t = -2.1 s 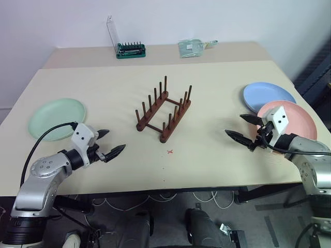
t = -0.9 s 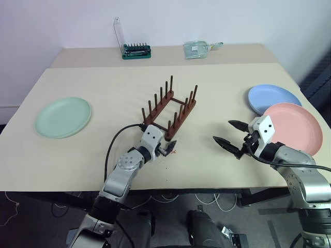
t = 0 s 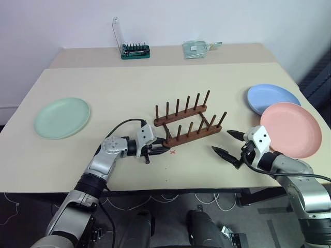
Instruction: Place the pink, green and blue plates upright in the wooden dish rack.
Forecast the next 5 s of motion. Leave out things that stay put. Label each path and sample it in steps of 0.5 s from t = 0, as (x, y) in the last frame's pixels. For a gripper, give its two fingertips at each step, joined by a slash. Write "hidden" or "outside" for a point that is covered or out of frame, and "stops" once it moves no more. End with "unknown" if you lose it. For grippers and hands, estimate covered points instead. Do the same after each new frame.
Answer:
wooden dish rack: (188, 120) (183, 121) (185, 116) (185, 110) stops
pink plate: (288, 128) (288, 128) (288, 128) (288, 128) (288, 128) (289, 127) (294, 120) (285, 100) (227, 44) (214, 67) (215, 79)
left gripper: (167, 140)/(170, 149) (154, 149)/(156, 156) (158, 141)/(159, 143) (157, 131)/(158, 132) (148, 143)/(149, 144) (151, 155)/(152, 156) (161, 153)/(162, 154) (170, 150)/(171, 152) (171, 149)/(172, 150) (168, 151)/(169, 153) (165, 153)/(167, 154)
right gripper: (227, 131)/(212, 147) (223, 137)/(217, 145) (214, 133)/(212, 135) (212, 129)/(210, 131) (232, 131)/(225, 138) (270, 122)/(251, 137) (275, 128)/(265, 135) (270, 117)/(267, 119) (228, 58)/(226, 59) (218, 67)/(217, 68) (221, 73)/(220, 74)

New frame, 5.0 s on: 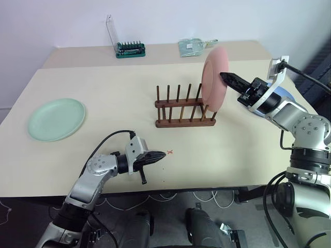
pink plate: (215, 79) (216, 90) (213, 90) stops
green plate: (58, 120) (58, 120) (58, 120) (57, 120) (55, 119) (56, 121) (83, 86) (124, 58) (145, 59) (156, 58) (173, 49)
left gripper: (165, 153)/(167, 154) (167, 150)/(168, 152) (134, 137)/(139, 138) (44, 116)/(65, 116) (35, 127)/(43, 123) (31, 131)/(35, 128) (51, 88)/(54, 87) (89, 53)/(92, 52) (111, 48)/(115, 46) (95, 42)/(107, 38) (67, 66)/(87, 65)
right gripper: (221, 73)/(220, 74) (256, 60)/(247, 63) (256, 97)/(239, 111) (200, 128)/(195, 157) (189, 131)/(184, 160) (190, 130)/(184, 159) (185, 105)/(177, 135) (166, 83)/(159, 113) (154, 84)/(152, 102) (156, 84)/(155, 88) (171, 68)/(167, 72)

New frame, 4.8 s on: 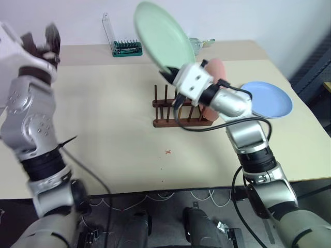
green plate: (165, 40) (184, 64) (190, 73) (188, 83) (187, 89) stops
blue plate: (269, 101) (269, 101) (269, 101) (269, 101) (269, 101) (269, 101) (268, 99) (276, 96) (288, 42) hidden (149, 50)
left gripper: (28, 33)/(53, 23) (125, 115)/(138, 127) (140, 125)/(151, 138) (144, 127)/(156, 141) (145, 126)/(157, 140) (147, 126)/(158, 141) (150, 127)/(161, 142) (150, 127)/(161, 142) (149, 127)/(160, 142) (142, 127)/(153, 142) (123, 127)/(135, 139)
right gripper: (165, 67)/(160, 71) (180, 70)/(179, 72) (186, 72)/(185, 73) (184, 75)/(182, 76) (184, 74)/(179, 74) (231, 50)/(213, 64) (259, 97)/(243, 107) (261, 109)/(256, 113) (268, 48)/(265, 51) (236, 10)/(233, 10) (146, 58)/(144, 59)

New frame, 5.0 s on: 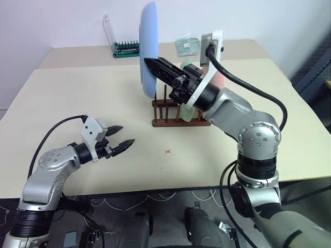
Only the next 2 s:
blue plate: (149, 50) (154, 69) (160, 87) (161, 91) (161, 91)
right gripper: (146, 58)/(144, 59) (150, 67)/(148, 68) (155, 75)/(151, 77) (191, 90)/(183, 95) (245, 112)/(232, 124)

